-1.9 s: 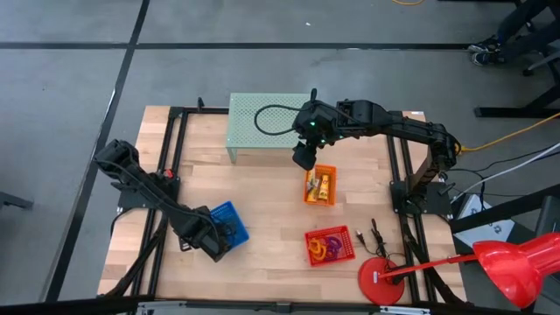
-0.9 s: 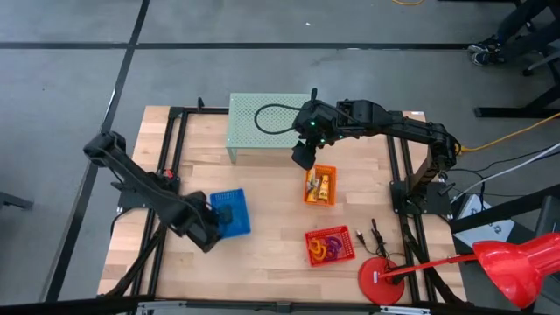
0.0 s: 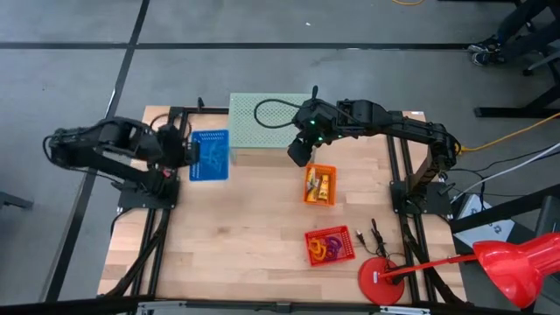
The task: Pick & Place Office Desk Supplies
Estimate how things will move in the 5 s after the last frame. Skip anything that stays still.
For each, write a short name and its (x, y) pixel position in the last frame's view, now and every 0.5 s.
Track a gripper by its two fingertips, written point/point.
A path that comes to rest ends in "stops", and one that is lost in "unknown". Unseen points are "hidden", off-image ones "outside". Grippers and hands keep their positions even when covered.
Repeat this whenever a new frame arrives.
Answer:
blue plastic basket: (209, 155) (222, 136) (235, 118) (242, 108) stops
robot's left gripper: (197, 161)/(197, 161) (207, 139)/(208, 139) (221, 116)/(222, 116) (229, 110)/(229, 110) stops

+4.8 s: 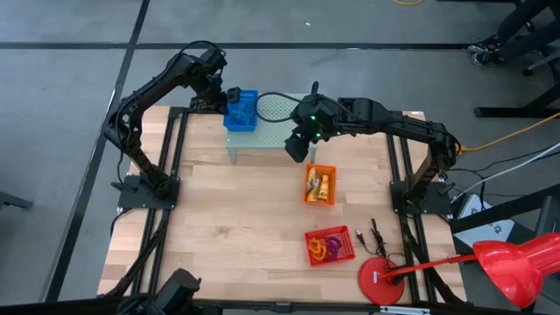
robot's left gripper: (226, 112)/(228, 111) (226, 112)/(228, 111) (224, 112)/(229, 111) (218, 110)/(229, 108) (215, 59)/(224, 60) (233, 92)/(242, 101) (291, 149)/(297, 160) (303, 163)/(313, 169) (331, 168)/(342, 171) (330, 165)/(340, 167) (333, 185)/(342, 187)
robot's right gripper: (286, 141)/(293, 132) (285, 141)/(293, 132) (285, 141)/(293, 132) (285, 141)/(293, 132) (280, 139)/(287, 129) (326, 90)/(331, 77) (403, 98)/(403, 88) (416, 104)/(416, 92) (458, 104)/(453, 90) (453, 104)/(448, 91) (450, 105)/(446, 91)

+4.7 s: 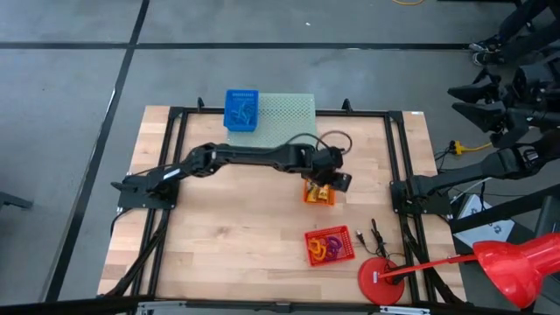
orange plastic basket: (320, 185) (320, 185) (320, 185) (320, 185) (320, 185) (320, 185) (320, 185) (320, 185) (320, 185) (316, 193) (304, 182)
robot's left gripper: (334, 175)/(342, 177) (332, 182)/(341, 184) (329, 180)/(339, 182) (348, 146)/(356, 154) (235, 87)/(243, 98) (201, 128)/(209, 138) (220, 170)/(223, 177) (227, 184)/(228, 189) stops
robot's right gripper: (452, 105)/(447, 91) (449, 106)/(445, 93) (449, 106)/(445, 93) (430, 111)/(425, 96) (332, 147)/(339, 136) (327, 169)/(337, 163) (341, 178)/(353, 176) (330, 187)/(341, 184) (331, 188)/(337, 186) (333, 190)/(334, 190) (316, 185)/(316, 185)

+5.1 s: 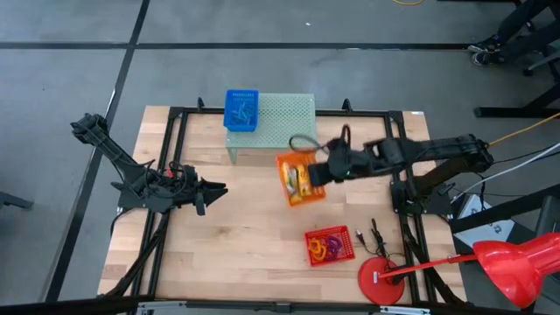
orange plastic basket: (301, 178) (303, 127) (284, 112) (285, 105) (288, 110) (280, 109) (280, 104) (279, 103) (275, 105) (274, 108) (273, 111)
robot's left gripper: (227, 184)/(228, 188) (229, 190)/(228, 195) (232, 197)/(229, 202) (229, 183)/(226, 186) (225, 187)/(221, 190) stops
robot's right gripper: (314, 175)/(315, 174) (317, 127)/(317, 127) (297, 112)/(298, 112) (298, 104)/(298, 104) (302, 113)/(303, 114) (293, 113)/(294, 113) (296, 105)/(296, 105) (294, 105)/(295, 105) (290, 106)/(290, 106) (287, 110)/(287, 110) (287, 110)/(287, 111)

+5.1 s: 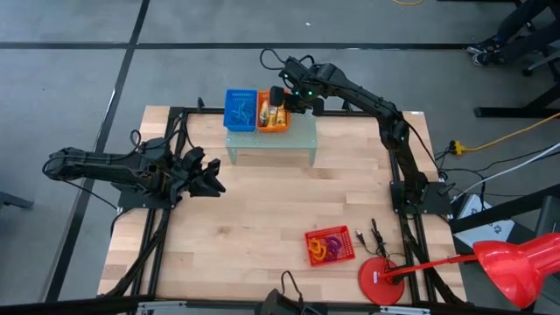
robot's left gripper: (224, 187)/(220, 190) (224, 187)/(220, 190) (229, 185)/(225, 189) (259, 191)/(257, 195) (277, 158)/(277, 165) (240, 134)/(243, 141) (242, 167)/(246, 173) (251, 199)/(253, 205) (246, 224)/(245, 229) (235, 220)/(234, 223) (214, 205)/(212, 209)
robot's right gripper: (286, 110)/(288, 111) (284, 109)/(290, 110) (294, 76)/(302, 78) (340, 106)/(347, 103) (335, 172)/(339, 163) (334, 220)/(330, 212) (328, 229)/(325, 221) (328, 231)/(325, 223) (329, 234)/(327, 226) (327, 230)/(327, 222) (325, 226)/(326, 219)

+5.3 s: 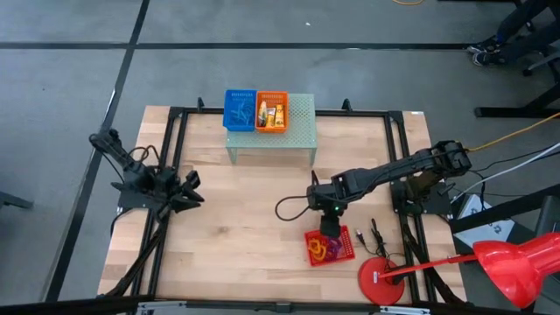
red plastic basket: (330, 246) (329, 244) (324, 239) (311, 228) (298, 205) (295, 157) (307, 103) (312, 101) (309, 106) stops
robot's left gripper: (204, 200)/(201, 203) (210, 202)/(208, 206) (213, 205)/(212, 209) (212, 200)/(211, 204) (218, 179)/(218, 182) (219, 174)/(219, 177) stops
robot's right gripper: (324, 226)/(325, 219) (326, 240)/(326, 232) (321, 228)/(321, 227) (314, 222)/(314, 222) (302, 215)/(302, 215) (301, 149)/(301, 149) (320, 98)/(320, 98) (322, 107)/(322, 107) (317, 110)/(317, 110) (317, 112)/(317, 112) (315, 115)/(315, 115)

